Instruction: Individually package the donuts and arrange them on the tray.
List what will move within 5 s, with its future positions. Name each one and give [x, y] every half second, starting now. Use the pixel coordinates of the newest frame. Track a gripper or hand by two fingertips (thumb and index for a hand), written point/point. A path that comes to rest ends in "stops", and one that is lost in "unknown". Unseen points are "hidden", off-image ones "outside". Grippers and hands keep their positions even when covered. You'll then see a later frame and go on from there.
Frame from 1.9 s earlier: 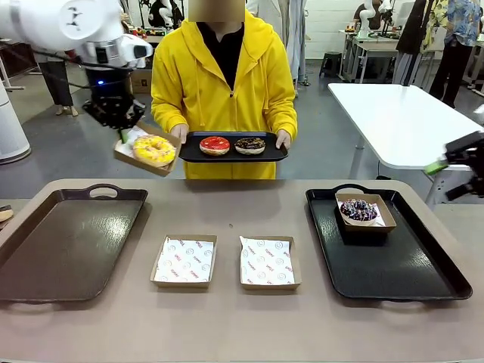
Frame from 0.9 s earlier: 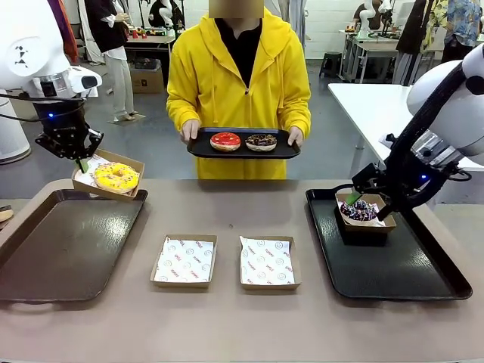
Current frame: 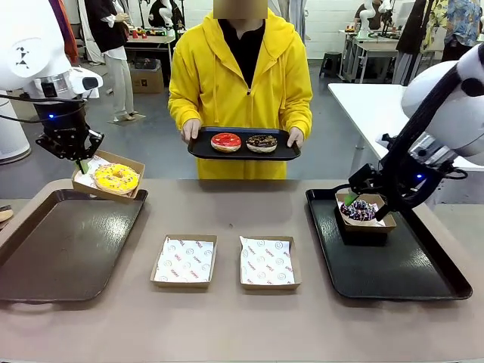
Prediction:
yellow sprinkled donut: [116, 178] [104, 191] [96, 203] [93, 209] [93, 211] [94, 213] [97, 211] stops
paper-lined cardboard box: [109, 176] [96, 188] [88, 200] [86, 206] [87, 208] [87, 210] [90, 209] [94, 206] [94, 207] stops
robot's left gripper: [84, 171]/[83, 171] [69, 181]/[69, 181] [68, 196]/[67, 196] [64, 201]/[64, 201] [65, 201]/[64, 201] [66, 206]/[66, 206] [69, 205]/[69, 205] [73, 201]/[73, 201] [80, 202]/[67, 202] [81, 201]/[65, 202] [87, 198]/[56, 198]
robot's right gripper: [375, 219]/[345, 205] [345, 229]/[309, 223] [322, 248]/[285, 246] [309, 253]/[272, 253] [310, 253]/[273, 252] [311, 259]/[274, 256] [312, 262]/[275, 258] [312, 262]/[275, 259] [307, 263]/[278, 260] [300, 264]/[284, 263] [293, 265]/[291, 264]

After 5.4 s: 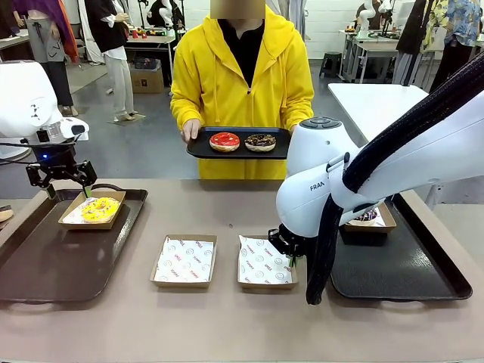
paper-lined cardboard box: [267, 262] [262, 234] [257, 206] [251, 184] [245, 188] [249, 191] [248, 191] [248, 191] [248, 191] [248, 191] [252, 190]
chocolate sprinkled donut: [260, 142] [259, 142] [257, 141] [255, 140] [251, 136] [243, 129] [225, 145] [244, 184] [247, 191] [247, 191] [251, 188]
red glazed donut: [225, 141] [223, 141] [222, 140] [220, 139] [217, 139] [215, 141] [214, 143] hidden hidden [206, 144] [203, 147]
small black serving tray: [243, 143] [242, 142] [241, 141] [239, 141] [236, 140] [233, 142] [231, 144] [233, 144] [230, 145] [224, 146] [221, 148]
hand on the left: [194, 138]/[189, 144] [202, 129]/[195, 137] [210, 120]/[201, 131] [224, 117]/[217, 129] [256, 134]/[262, 139] [250, 125]/[257, 129] [240, 135]/[236, 145] [253, 165]/[249, 180] [219, 153]/[214, 168] [171, 141]/[166, 154] [171, 143]/[167, 151]
robot's left gripper: [88, 196]/[55, 197] [92, 190]/[59, 196] [60, 164]/[36, 186] [9, 166]/[9, 197] outside stops
robot's right gripper: [292, 264]/[291, 264] [291, 257]/[291, 257] [291, 203]/[290, 203] [279, 186]/[278, 186] [272, 188]/[271, 188] stops

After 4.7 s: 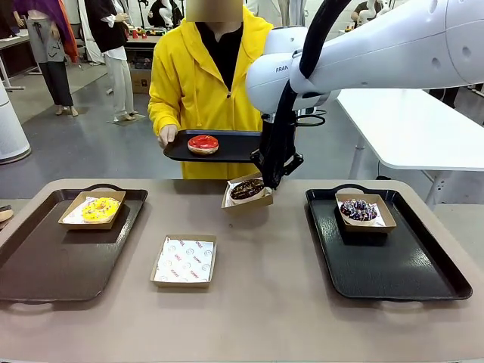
paper-lined cardboard box: [248, 191] [254, 188] [330, 212] [357, 227] [367, 234] [367, 234] [367, 234] [367, 235] [369, 239] [380, 251] [381, 255]
chocolate sprinkled donut: [247, 191] [253, 187] [324, 213] [351, 229] [361, 237] [361, 236] [361, 236] [361, 237] [363, 242] [373, 254] [375, 258]
red glazed donut: [203, 144] [203, 148] [208, 145] [216, 142] [223, 140] stops
small black serving tray: [221, 146] [222, 150] [226, 147] [235, 144] [242, 142] stops
hand on the left: [170, 141]/[166, 148] [171, 145]/[167, 153] [175, 142]/[170, 150] [183, 139]/[179, 146] [190, 136]/[186, 143] stops
hand on the right: outside outside [280, 146]/[284, 153] [287, 143]/[291, 150] [294, 141]/[298, 147] stops
robot's left gripper: outside outside [37, 163]/[23, 188] [94, 185]/[67, 198] [136, 208]/[104, 215] [167, 222]/[135, 225] [169, 226]/[136, 228] [169, 225]/[136, 228] [169, 225]/[137, 228] [178, 237]/[142, 238] [180, 242]/[143, 243]
robot's right gripper: [274, 188]/[273, 188] [279, 183]/[279, 183] [356, 199]/[356, 199] [390, 222]/[389, 222] [394, 230]/[393, 230] [394, 229]/[394, 229] [394, 229]/[394, 229] [394, 229]/[394, 229] [396, 234]/[395, 234] [409, 250]/[408, 250] [408, 251]/[408, 251]

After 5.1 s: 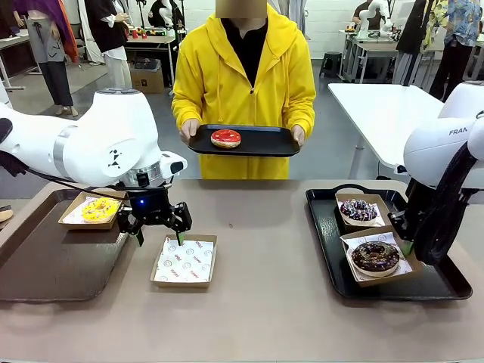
paper-lined cardboard box: [185, 261] [185, 261] [185, 261] [185, 261] [185, 261] [185, 261] [186, 262] [188, 257] [196, 214] [203, 178] [211, 172]
hand on the left: [192, 135]/[188, 142] [192, 135]/[188, 142] [192, 135]/[188, 142] [191, 135]/[188, 142] [191, 135]/[188, 142] [191, 135]/[188, 142] [191, 135]/[188, 142] [191, 135]/[188, 142] [191, 135]/[187, 142] [198, 133]/[193, 141] [234, 128]/[226, 137]
robot's left gripper: [181, 243]/[144, 244] [181, 245]/[145, 246] [183, 251]/[147, 252] [182, 255]/[146, 254] [173, 259]/[156, 258] [167, 259]/[162, 259] [166, 259]/[164, 259] [166, 252]/[166, 252] [173, 214]/[172, 214] [181, 169]/[180, 169] [188, 167]/[188, 167]
robot's right gripper: [408, 253]/[407, 253] [404, 258]/[404, 258] [402, 260]/[402, 260] [402, 259]/[401, 259] [411, 259]/[390, 256] [420, 258]/[384, 253] [423, 257]/[383, 251] [423, 243]/[385, 232] [479, 228]/[468, 196] outside outside

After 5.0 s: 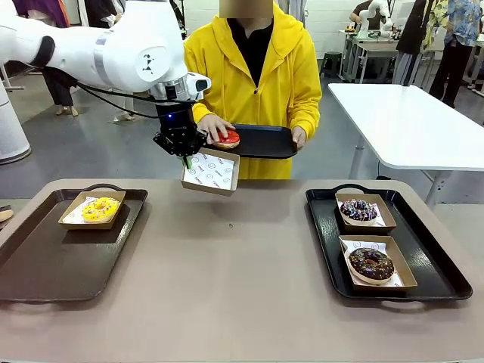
paper-lined cardboard box: [211, 172] [212, 170] [211, 170] [211, 170] [211, 172] [203, 173] [165, 176] [112, 202] [76, 224] [73, 227] [71, 233]
red glazed donut: [225, 139] [225, 140] [231, 137] [227, 152] [216, 168] [207, 172] [172, 176] [122, 204] [87, 227] [82, 230] [81, 236]
small black serving tray: [242, 141] [241, 142] [241, 143] [240, 144] [240, 145] [238, 147] [232, 151] [235, 150] [250, 146] [282, 136] [310, 123]
hand on the left: [234, 128]/[226, 137] [239, 137]/[235, 144] [245, 135]/[237, 142] [241, 141]/[230, 147] [224, 132]/[219, 138] [190, 141]/[186, 148] [181, 144]/[177, 151] [181, 144]/[178, 152] [197, 143]/[196, 153] [238, 138]/[237, 147] [284, 129]/[282, 136]
hand on the right: [295, 141]/[297, 148] [293, 142]/[296, 149] [292, 142]/[296, 149] [292, 143]/[295, 149] [291, 143]/[295, 150] [290, 146]/[294, 152] [284, 148]/[288, 155] [285, 146]/[289, 152] [295, 137]/[300, 143] [314, 123]/[322, 126] [326, 110]/[336, 111]
robot's left gripper: [188, 167]/[188, 167] [190, 165]/[190, 165] [189, 166]/[189, 166] [189, 166]/[189, 166] [189, 166]/[189, 166] [189, 166]/[189, 166] [154, 167]/[153, 167] [77, 199]/[77, 199] [47, 221]/[47, 221] stops

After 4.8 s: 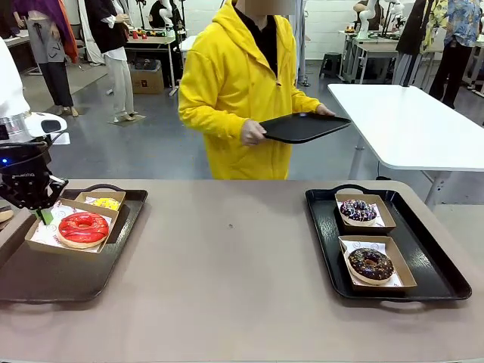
paper-lined cardboard box: [73, 227] [68, 243] [65, 255] [64, 259] [64, 261] stops
red glazed donut: [82, 230] [78, 245] [75, 256] [73, 261] stops
small black serving tray: [302, 127] [323, 118] [350, 113] [379, 116] [392, 125] [406, 134] [411, 139] stops
hand on the left: [265, 132]/[263, 139] [313, 125]/[310, 133] [358, 125]/[353, 131] [394, 132]/[386, 138] [401, 136]/[405, 147] [408, 139]/[423, 155] [410, 142]/[430, 158] stops
hand on the right: [325, 114]/[335, 116] [328, 104]/[338, 104] [336, 98]/[346, 98] [350, 100]/[359, 100] [366, 108]/[375, 106] [382, 116]/[391, 112] [387, 120]/[396, 116] [390, 121]/[394, 116] stops
robot's left gripper: [47, 222]/[47, 222] [45, 233]/[44, 233] [39, 249]/[38, 249] [45, 252]/[34, 252] [55, 248]/[24, 248] [57, 244]/[22, 244] [62, 222]/[32, 228] [5, 163]/outside outside outside outside

